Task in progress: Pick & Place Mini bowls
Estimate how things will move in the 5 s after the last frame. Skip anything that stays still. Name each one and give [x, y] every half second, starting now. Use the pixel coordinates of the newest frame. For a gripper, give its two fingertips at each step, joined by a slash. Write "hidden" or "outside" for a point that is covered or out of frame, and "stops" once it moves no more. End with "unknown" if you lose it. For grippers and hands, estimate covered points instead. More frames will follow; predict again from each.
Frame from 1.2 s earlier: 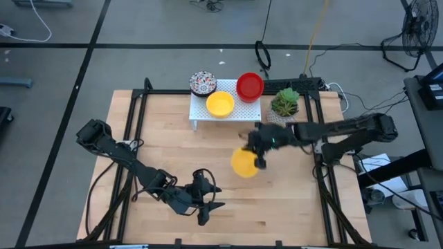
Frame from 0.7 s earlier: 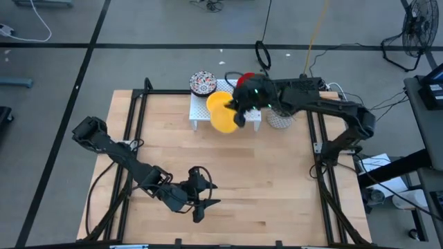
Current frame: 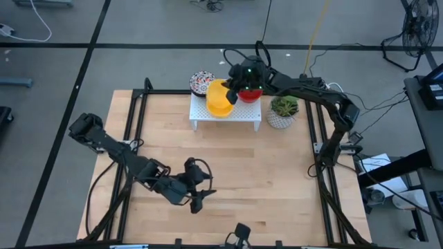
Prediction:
yellow mini bowl: [219, 93] [219, 98] [221, 101] stops
robot's left gripper: [215, 178]/[217, 190] [213, 170]/[216, 183] [213, 170]/[216, 182] [213, 170]/[216, 182] [213, 166]/[216, 178] [196, 145]/[200, 157] [170, 131]/[172, 144] [165, 128]/[167, 140] [181, 150]/[180, 162] [186, 164]/[181, 177] [173, 155]/[168, 167]
robot's right gripper: [222, 83]/[222, 83] [222, 85]/[222, 85] [224, 90]/[224, 90] [223, 93]/[224, 91] [226, 87]/[229, 79] [245, 94]/[246, 85] [273, 117]/[273, 107] [279, 132]/[279, 123] [278, 138]/[278, 131] [275, 141]/[274, 134] [274, 142]/[273, 135]

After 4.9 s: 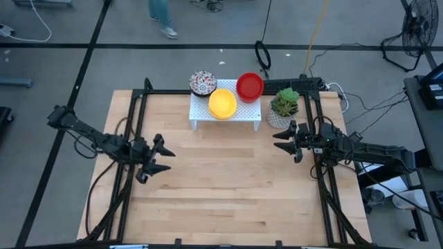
robot's left gripper: [176, 157]/[171, 169] [167, 152]/[161, 163] [170, 151]/[166, 162] [171, 138]/[172, 147] stops

